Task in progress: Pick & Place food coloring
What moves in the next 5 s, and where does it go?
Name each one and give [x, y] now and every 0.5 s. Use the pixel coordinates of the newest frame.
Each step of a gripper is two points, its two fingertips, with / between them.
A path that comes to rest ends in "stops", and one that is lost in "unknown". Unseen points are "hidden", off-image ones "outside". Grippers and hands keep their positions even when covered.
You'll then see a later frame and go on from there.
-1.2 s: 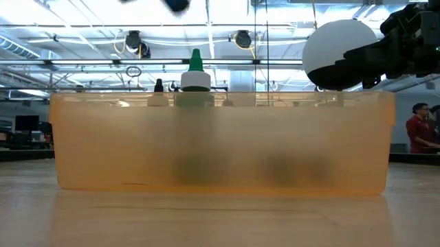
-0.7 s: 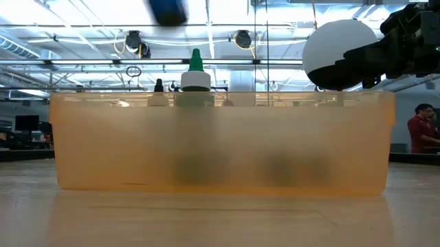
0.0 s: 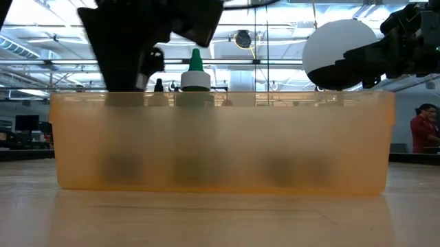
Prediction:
robot's left gripper: [135, 122]/[129, 117] [151, 51]/[135, 20] outside outside outside outside [115, 36]/[108, 12] [120, 62]/[113, 41] [119, 81]/[113, 63] [120, 86]/[113, 75] [124, 83]/[120, 74]

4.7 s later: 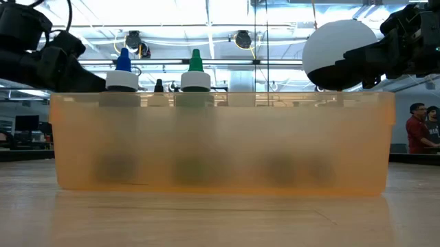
robot's left gripper: [121, 97]/[115, 88] [122, 89]/[122, 81] [120, 82]/[115, 71] stops

